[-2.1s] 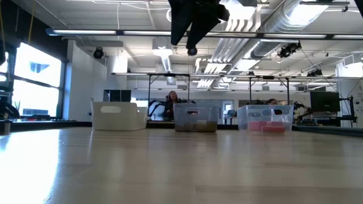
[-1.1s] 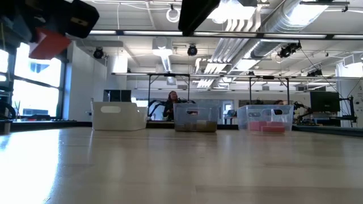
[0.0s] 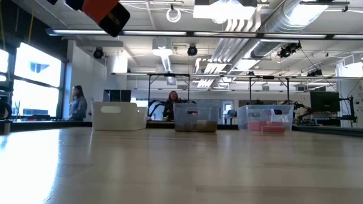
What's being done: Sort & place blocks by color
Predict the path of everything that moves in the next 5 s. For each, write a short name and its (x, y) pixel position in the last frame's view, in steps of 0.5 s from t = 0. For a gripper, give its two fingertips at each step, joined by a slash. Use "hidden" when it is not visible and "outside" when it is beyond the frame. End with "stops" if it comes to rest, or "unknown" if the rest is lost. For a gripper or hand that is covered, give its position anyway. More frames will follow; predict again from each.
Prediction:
red block: (100, 6) hidden hidden hidden hidden hidden (136, 1) (149, 13) (174, 35) (199, 57) (208, 61)
robot's left gripper: (115, 9)/outside outside outside outside outside outside outside (148, 2)/outside (147, 37)/(141, 29) (141, 48)/(137, 42) (140, 50)/(135, 44)
robot's right gripper: outside outside outside outside outside outside outside (144, 11)/(145, 8) (169, 42)/(170, 39) (194, 64)/(196, 62) (213, 71)/(216, 69)

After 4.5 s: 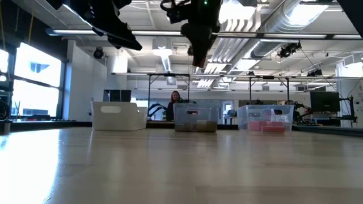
red block: (200, 59) (209, 61) (218, 62) (238, 76) (258, 90) (263, 98) (263, 117) (262, 126) stops
robot's left gripper: (141, 48)/(136, 42) (140, 50)/(135, 44) (138, 53)/(132, 47) (135, 55)/(130, 49) (135, 55)/(129, 50) (135, 56)/(129, 51) (130, 51)/(120, 39) (137, 41)/(129, 29) (134, 37)/(124, 23) (110, 46)/(98, 33) (98, 49)/(85, 39)
robot's right gripper: (196, 65)/(198, 63) (214, 71)/(217, 68) (217, 71)/(220, 68) (230, 81)/(232, 78) (257, 97)/(259, 93) (265, 107)/(267, 103) (268, 110)/(273, 103) (265, 93)/(272, 87) (255, 83)/(261, 78) (234, 80)/(240, 78) (228, 76)/(233, 75)

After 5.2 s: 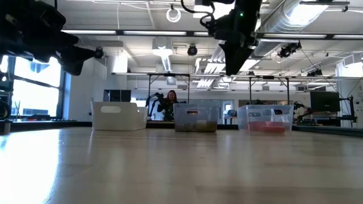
robot's left gripper: (95, 53)/(82, 43) (94, 34)/(80, 25) (94, 36)/(80, 28) (93, 42)/(79, 35) stops
robot's right gripper: (228, 76)/(233, 75) (227, 82)/(232, 81) (242, 88)/(248, 91) (251, 69)/(252, 78) (269, 56)/(263, 67) (273, 56)/(268, 65) (274, 69)/(272, 76) (274, 76)/(273, 82) stops

